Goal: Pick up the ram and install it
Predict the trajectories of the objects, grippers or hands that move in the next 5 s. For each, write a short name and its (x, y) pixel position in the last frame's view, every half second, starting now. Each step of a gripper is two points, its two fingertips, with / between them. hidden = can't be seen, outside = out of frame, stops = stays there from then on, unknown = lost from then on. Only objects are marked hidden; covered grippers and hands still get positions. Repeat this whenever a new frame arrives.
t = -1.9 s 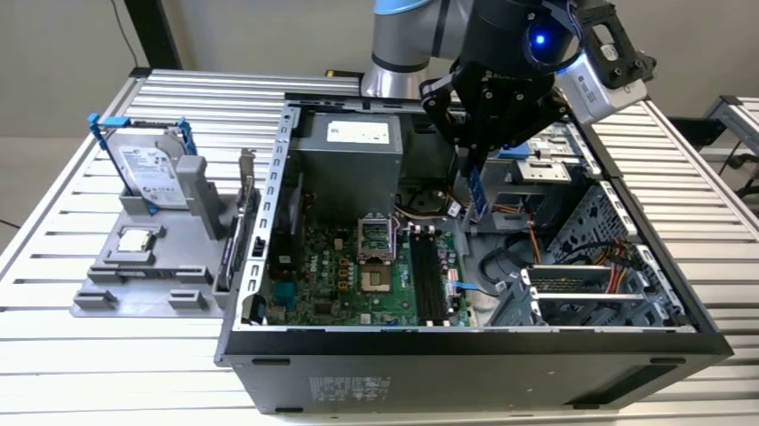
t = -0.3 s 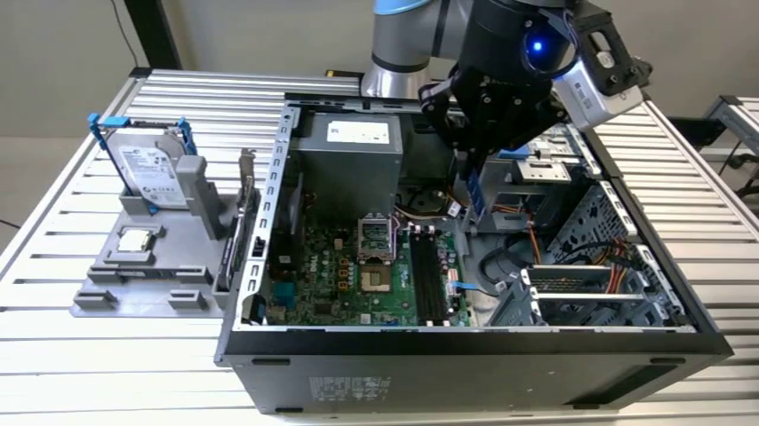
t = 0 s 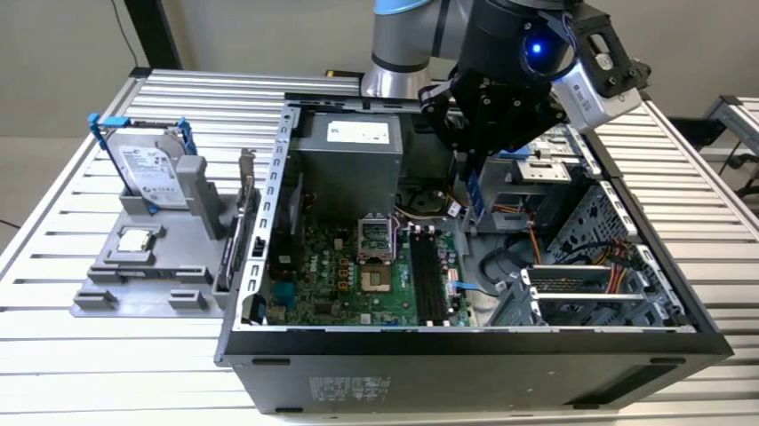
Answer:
blue RAM stick: (474, 196) (474, 197) (473, 198) (473, 199) (473, 199) (473, 200) (471, 202) (470, 205) (468, 210) (466, 216) (465, 220)
gripper: (466, 177)/(466, 177) (465, 179)/(465, 179) (465, 180)/(465, 180) (465, 180)/(465, 180) (465, 181)/(465, 181) (465, 182)/(465, 182) (464, 185)/(464, 185) (463, 188)/(463, 188) (461, 192)/(461, 192) (460, 197)/(460, 197) (459, 201)/(459, 201)

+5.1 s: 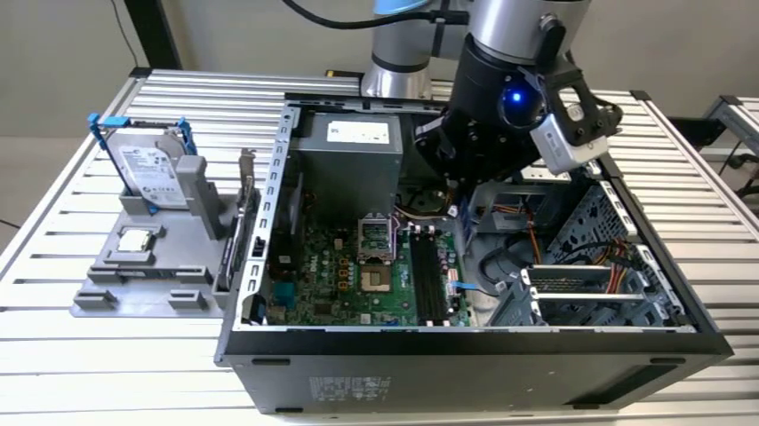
blue RAM stick: (465, 221) (463, 227) (461, 232) (460, 237) (458, 242) (457, 246) (455, 251) (454, 255) (453, 259) (452, 265) (450, 270)
gripper: (459, 202)/(459, 202) (457, 208)/(457, 208) (456, 213)/(456, 213) (455, 218)/(455, 218) (453, 224)/(453, 224) (452, 228)/(452, 228) (450, 233)/(450, 233) (450, 236)/(450, 236) (451, 238)/(451, 238) (450, 245)/(450, 245) (450, 249)/(450, 249)

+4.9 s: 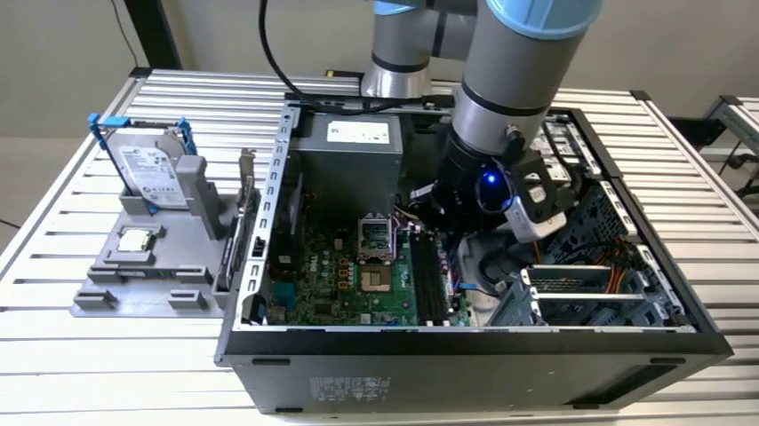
blue RAM stick: (451, 269) (449, 274) (448, 277) (447, 280) (447, 283) (446, 285) stops
gripper: (450, 249)/(450, 249) (449, 253)/(449, 253) (449, 257)/(449, 257) (448, 262)/(448, 262) (447, 264)/(447, 264) (446, 266)/(446, 266) stops

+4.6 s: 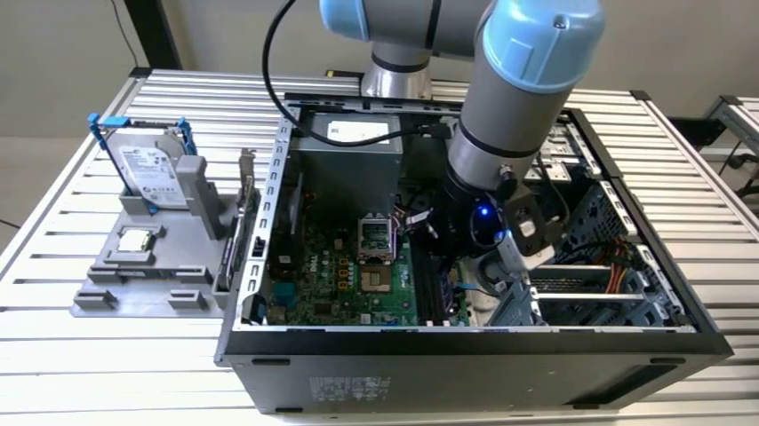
gripper: (443, 270)/(443, 270) (442, 271)/(442, 271) (442, 272)/(442, 272) (442, 272)/(442, 272) (442, 273)/(442, 273) (442, 273)/(442, 273) (476, 269)/(411, 267) (476, 269)/(411, 267) (478, 265)/(412, 263) (481, 258)/(414, 255) (484, 251)/(416, 248)

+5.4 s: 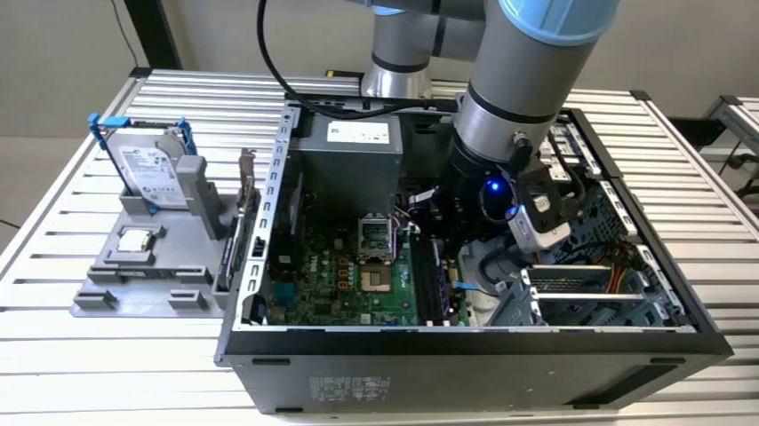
gripper: (484, 250)/(416, 248) (447, 255)/(447, 255) stops

